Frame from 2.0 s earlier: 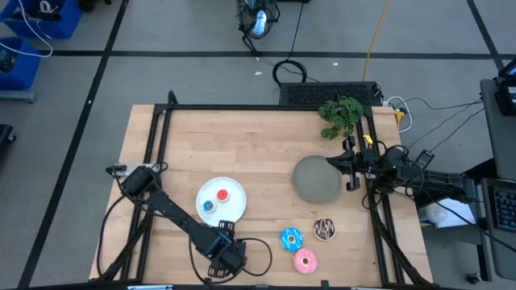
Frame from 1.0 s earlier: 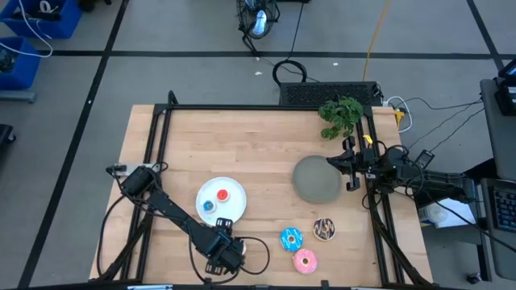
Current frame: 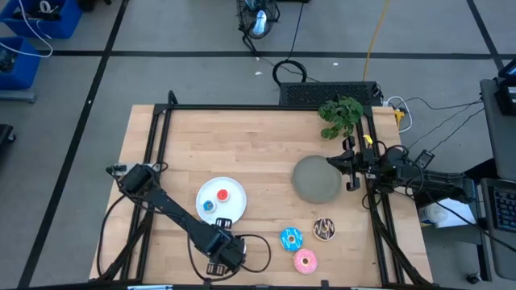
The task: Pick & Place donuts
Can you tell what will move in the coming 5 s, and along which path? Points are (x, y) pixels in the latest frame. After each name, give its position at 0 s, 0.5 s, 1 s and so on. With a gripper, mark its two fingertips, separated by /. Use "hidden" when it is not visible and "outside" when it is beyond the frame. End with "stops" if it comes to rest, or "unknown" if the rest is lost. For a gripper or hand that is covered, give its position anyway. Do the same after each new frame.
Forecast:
robot's left gripper: (225, 243)/(223, 253) (223, 223)/(222, 237) (220, 209)/(220, 222) (220, 210)/(220, 223) (220, 209)/(220, 222) (222, 204)/(222, 214) (228, 202)/(228, 212) (228, 205)/(228, 214) (227, 208)/(227, 217) (230, 206)/(229, 221) (240, 203)/(239, 221)

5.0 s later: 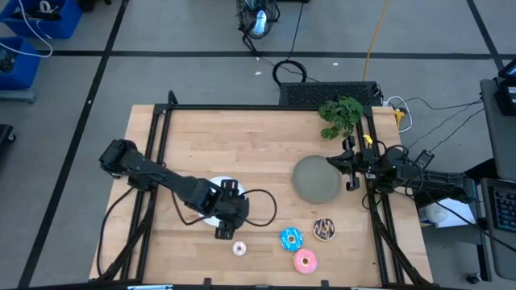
robot's left gripper: (240, 203)/(239, 221) (240, 227)/(240, 229) (241, 239)/(240, 240) (242, 237)/(242, 237) (246, 236)/(246, 237) (249, 239)/(248, 240) (248, 236)/(248, 237) (251, 239)/(250, 239) (250, 244)/(246, 258) (246, 239)/(239, 258) (244, 239)/(237, 258)

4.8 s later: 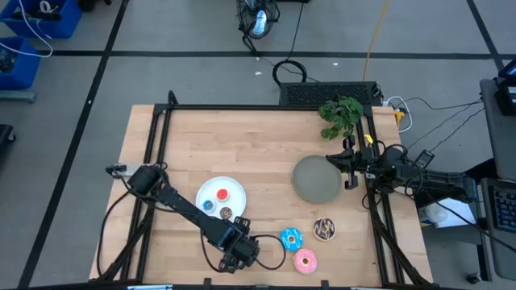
robot's left gripper: (245, 238)/(238, 257) (244, 239)/(237, 258) (243, 241)/(239, 251) (245, 229)/(242, 240) (236, 217)/(235, 229) (232, 215)/(232, 227) (233, 211)/(232, 223) (234, 201)/(234, 212) (235, 189)/(236, 199) (236, 190)/(237, 199) (236, 194)/(237, 203)

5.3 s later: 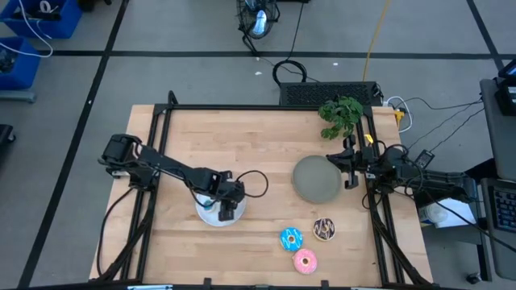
robot's left gripper: (236, 195)/(236, 204) (237, 195)/(236, 210) (239, 185)/(238, 200) (211, 176)/(211, 177) (200, 163)/(200, 163) (202, 162)/(202, 162) (205, 171)/(205, 171) (202, 177)/(202, 177) (203, 165)/(203, 167) stops
robot's right gripper: (326, 157)/(326, 157) (326, 157)/(326, 157) (326, 157)/(326, 157) (325, 158)/(325, 158) (325, 158)/(325, 158) (324, 158)/(324, 158) (321, 162)/(321, 162) (321, 167)/(321, 167) (324, 162)/(324, 162) (318, 177)/(318, 177) (326, 214)/(326, 214)

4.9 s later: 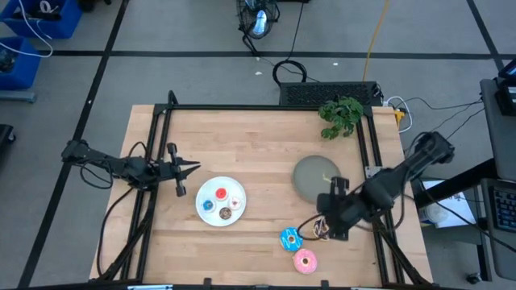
robot's right gripper: (326, 208)/(326, 208) (316, 223)/(316, 219) (318, 222)/(319, 211) (323, 222)/(324, 212) (322, 226)/(322, 217) (323, 226)/(323, 216) (322, 227)/(322, 216) (325, 229)/(326, 218) (322, 227)/(322, 220) stops

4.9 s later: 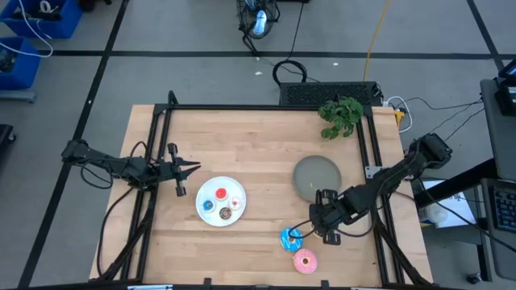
large striped chocolate donut: (322, 226) (322, 226) (322, 226) (317, 215) (316, 199) (317, 183) (317, 170) stops
robot's right gripper: (320, 223)/(320, 223) (322, 222)/(322, 221) (322, 222)/(322, 221) (319, 215)/(319, 214) (312, 174)/(313, 173) (314, 157)/(315, 157) (316, 165)/(317, 164) (315, 165)/(317, 162) (315, 166)/(319, 157) (319, 163)/(324, 155) (316, 210)/(317, 204)

